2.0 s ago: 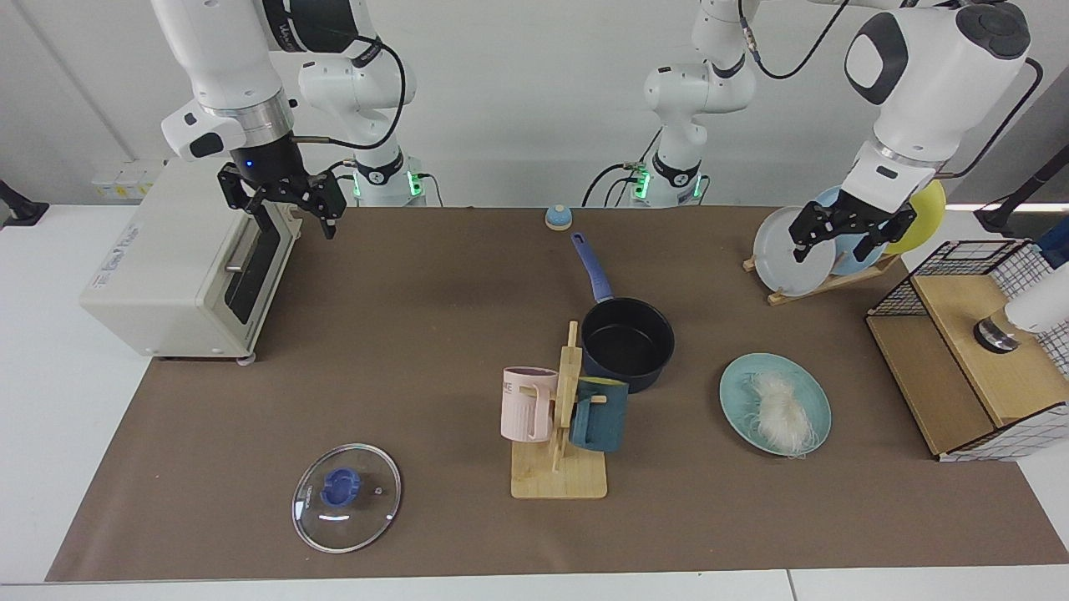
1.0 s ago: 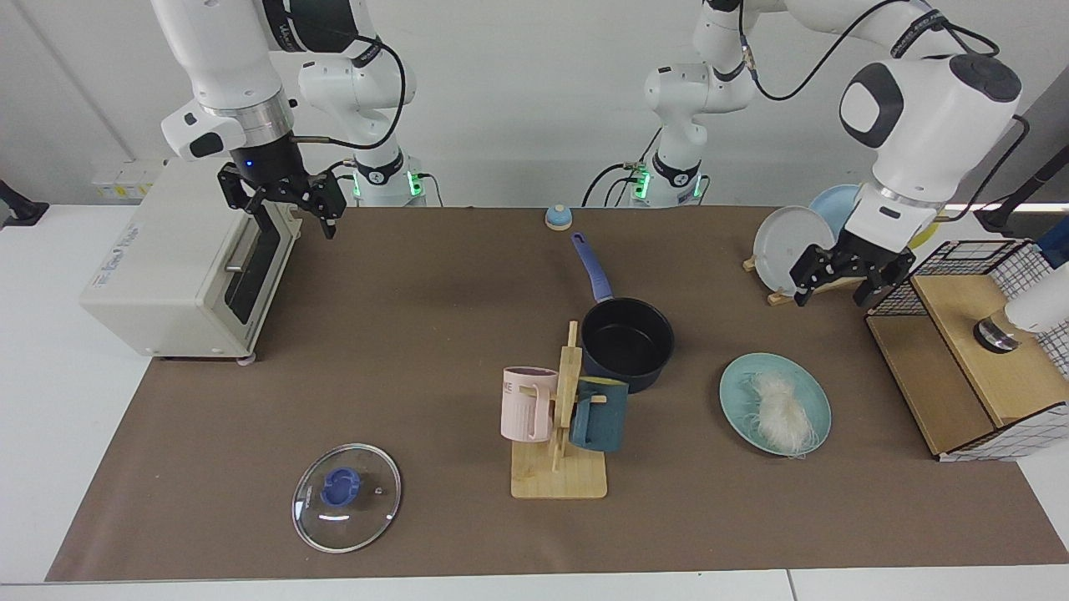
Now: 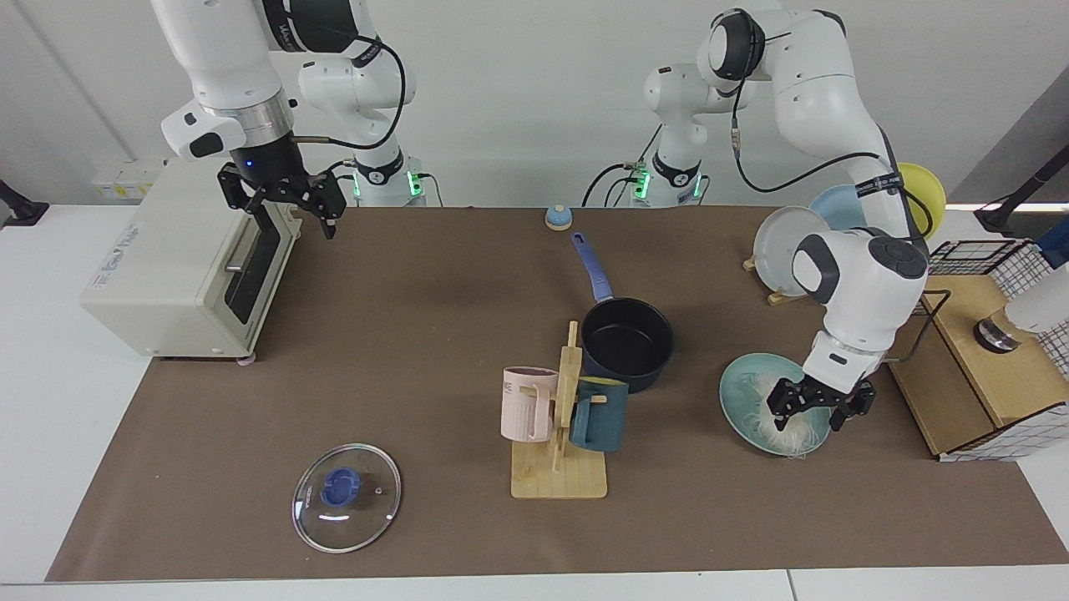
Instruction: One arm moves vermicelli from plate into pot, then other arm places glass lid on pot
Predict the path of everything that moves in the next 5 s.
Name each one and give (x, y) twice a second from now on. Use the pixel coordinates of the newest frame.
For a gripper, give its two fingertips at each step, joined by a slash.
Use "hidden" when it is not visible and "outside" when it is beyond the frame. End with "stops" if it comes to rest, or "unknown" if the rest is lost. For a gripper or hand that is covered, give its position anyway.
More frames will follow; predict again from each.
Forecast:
white vermicelli bundle: (778, 411) (778, 411) (779, 413) (782, 417) (794, 425) (813, 414) (813, 336) (721, 329) (653, 332) (635, 344) (633, 349)
robot's left gripper: (781, 426)/(831, 426) (762, 411)/(809, 411) (751, 409)/(797, 408) (749, 418)/(788, 415) (773, 419)/(791, 418) (797, 362)/(816, 362) (780, 323)/(799, 323) (695, 320)/(713, 319) (633, 321)/(650, 319) (615, 342)/(632, 340) (617, 346)/(633, 344)
robot's right gripper: (271, 230)/(331, 236) (271, 230)/(331, 236) (271, 230)/(331, 236) (271, 230)/(331, 236) (271, 230)/(331, 236) (271, 230)/(331, 236) (273, 227)/(332, 233) (250, 222)/(311, 229) (262, 336)/(323, 341) (290, 417)/(347, 419) (305, 466)/(358, 467)

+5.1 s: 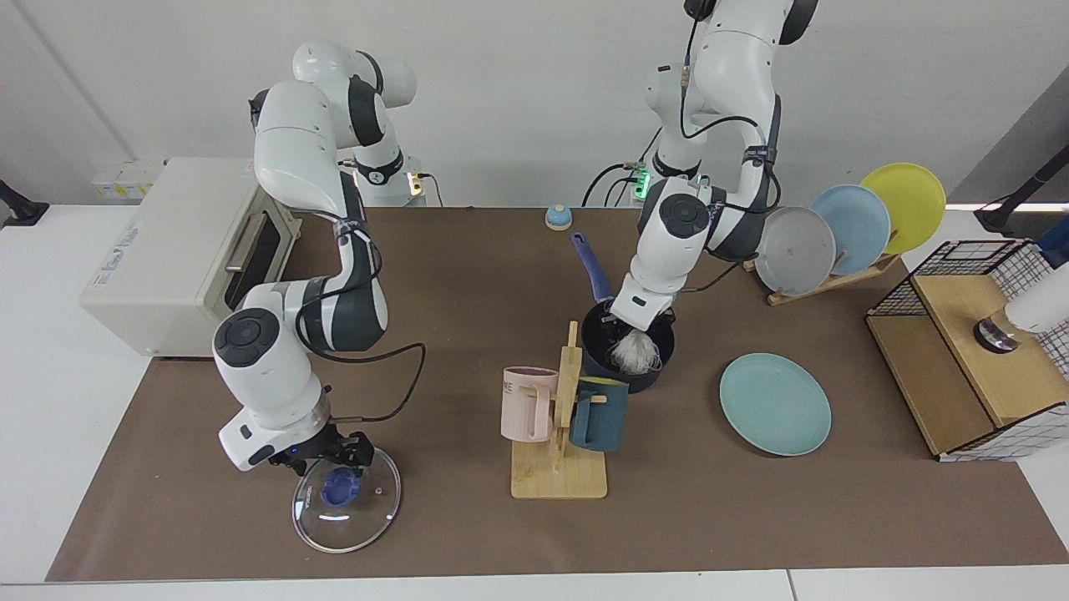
glass lid with blue knob: (346, 498) (345, 499) (344, 499) (344, 499) (341, 500) (331, 490) (339, 425) (369, 331) (430, 265) (501, 270) (584, 285)
robot's left gripper: (615, 346)/(635, 344) (617, 341)/(661, 334) (687, 312)/(736, 303) (775, 290)/(825, 283) (784, 250)/(837, 245) stops
robot's right gripper: (306, 472)/(360, 473) (315, 481)/(368, 479) (314, 490)/(368, 487) (309, 497)/(359, 495) (317, 500)/(353, 498) (298, 464)/(338, 462) (327, 400)/(367, 400) (342, 292)/(383, 293) (428, 258)/(466, 257) (552, 268)/(587, 265) (612, 314)/(643, 308)

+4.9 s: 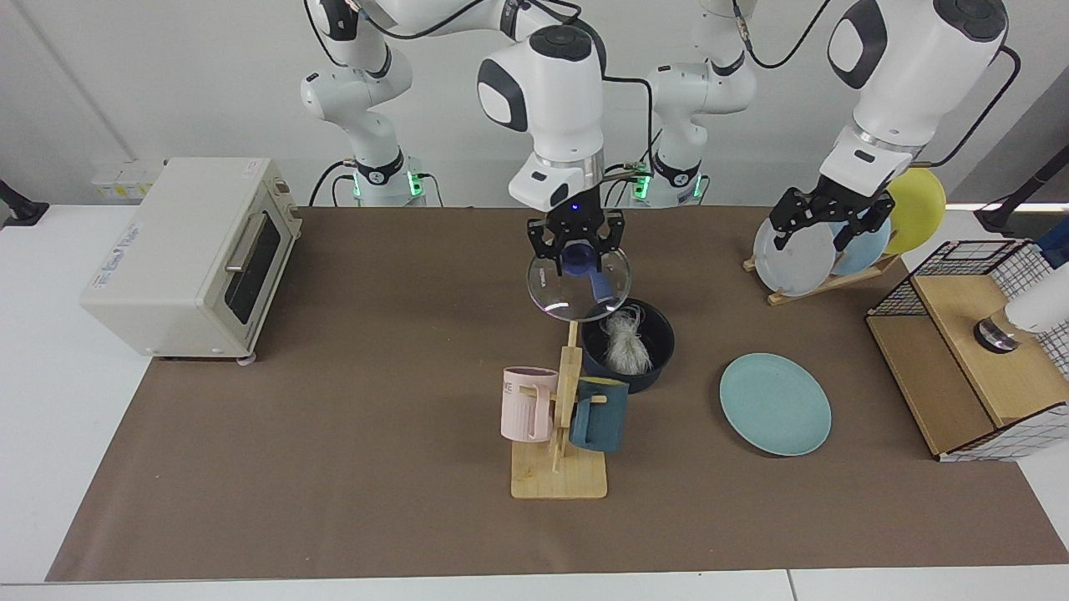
glass lid with blue knob: (578, 280) (620, 313) (626, 337) stops
robot's right gripper: (608, 310)/(640, 304) (618, 327)/(648, 320) (614, 333)/(643, 324) (616, 329)/(644, 319) (616, 329)/(644, 320) (616, 329)/(643, 320) (617, 332)/(645, 323) (619, 335)/(647, 326) (605, 326)/(649, 313) (495, 273)/(553, 271) (381, 241)/(440, 249)

